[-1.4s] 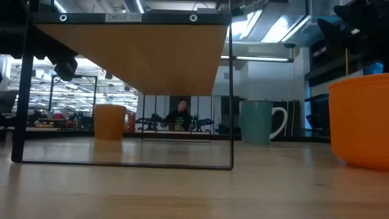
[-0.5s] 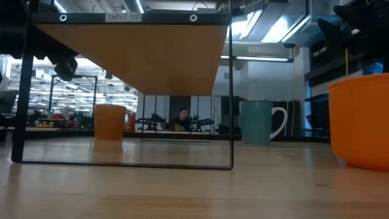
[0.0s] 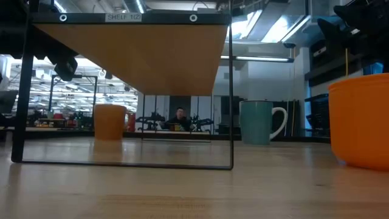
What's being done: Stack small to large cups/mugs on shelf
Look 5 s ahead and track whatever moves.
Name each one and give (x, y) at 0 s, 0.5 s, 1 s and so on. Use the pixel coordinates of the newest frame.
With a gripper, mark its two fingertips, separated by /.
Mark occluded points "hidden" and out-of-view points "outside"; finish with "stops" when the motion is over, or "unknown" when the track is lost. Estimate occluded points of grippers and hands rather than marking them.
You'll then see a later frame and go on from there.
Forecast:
right gripper: (318, 19)/(334, 7) (316, 30)/(329, 21) (315, 40)/(324, 35) outside outside outside outside outside (255, 55)/(262, 56) (265, 83)/(271, 84) (258, 95)/(264, 95)

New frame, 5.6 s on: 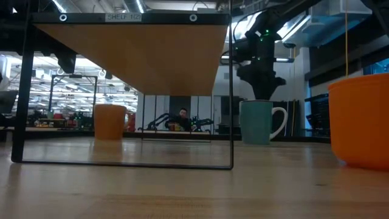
teal mug with white handle: (260, 122) (260, 122) (259, 122) (257, 122) (254, 122) (253, 122) (251, 116) (252, 98) (245, 74) (220, 51) (208, 52)
right gripper: (260, 108)/(265, 108) (259, 110)/(265, 111) (259, 113)/(265, 114) (259, 114)/(264, 115) (258, 114)/(263, 114) (258, 114)/(262, 114) (256, 108)/(259, 108) (255, 89)/(258, 89) (246, 65)/(249, 65) (219, 42)/(222, 42) (210, 43)/(213, 43)

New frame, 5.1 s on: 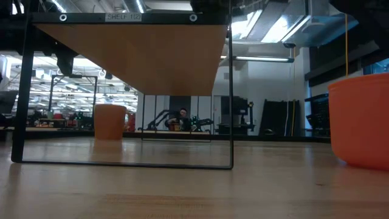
right gripper: (208, 44)/(211, 44) (207, 44)/(211, 44) (205, 44)/(208, 44) (201, 47)/(205, 47) (205, 53)/(209, 53) (209, 60)/(213, 60) (214, 67)/(217, 67) (210, 61)/(214, 61) (206, 61)/(210, 61) (202, 61)/(206, 61) (203, 58)/(208, 58)

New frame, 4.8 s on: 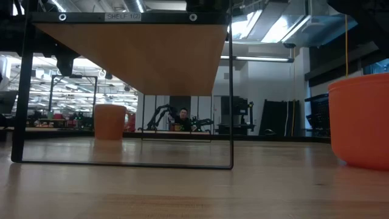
left gripper: (64, 75)/(70, 77) (68, 60)/(76, 61) (64, 43)/(72, 45) (52, 30)/(60, 32) (52, 26)/(59, 27) (58, 31)/(66, 33) (62, 36)/(70, 37) (53, 43)/(59, 43) (60, 50)/(65, 49) (80, 54)/(86, 55) (101, 59)/(107, 60)
right gripper: (199, 61)/(204, 61) (208, 53)/(214, 53) (214, 49)/(220, 49) (214, 50)/(220, 50) (214, 51)/(220, 51) (214, 50)/(220, 50) (212, 44)/(218, 44) (215, 34)/(221, 34) outside outside outside

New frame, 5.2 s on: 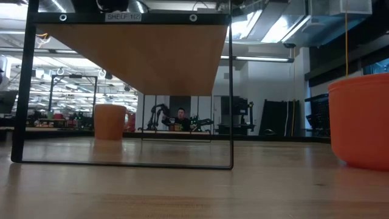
left gripper: (109, 61)/(115, 62) (106, 89)/(110, 88) (103, 94)/(108, 93) (100, 102)/(105, 101) (95, 112)/(100, 110) (101, 100)/(106, 100) (105, 97)/(109, 96) (102, 107)/(106, 106) (104, 106)/(107, 104) (109, 101)/(112, 100) (108, 106)/(110, 105)

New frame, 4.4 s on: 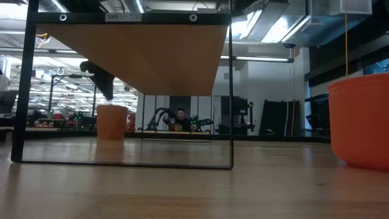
small orange mug: (112, 122) (111, 122) (110, 122) (108, 119) (102, 76) (99, 18) (105, 2) (140, 4) (148, 10) (156, 17) (161, 23)
left gripper: (109, 100)/(112, 99) (108, 105)/(111, 104) (107, 111)/(109, 109) (106, 109)/(108, 108) (98, 64)/(101, 64) (92, 7)/(96, 7) outside outside outside outside (141, 17)/(147, 14)
right gripper: outside outside outside outside (234, 16)/(241, 19) (233, 17)/(240, 20) (235, 23)/(241, 27) (227, 32)/(233, 34) outside outside outside

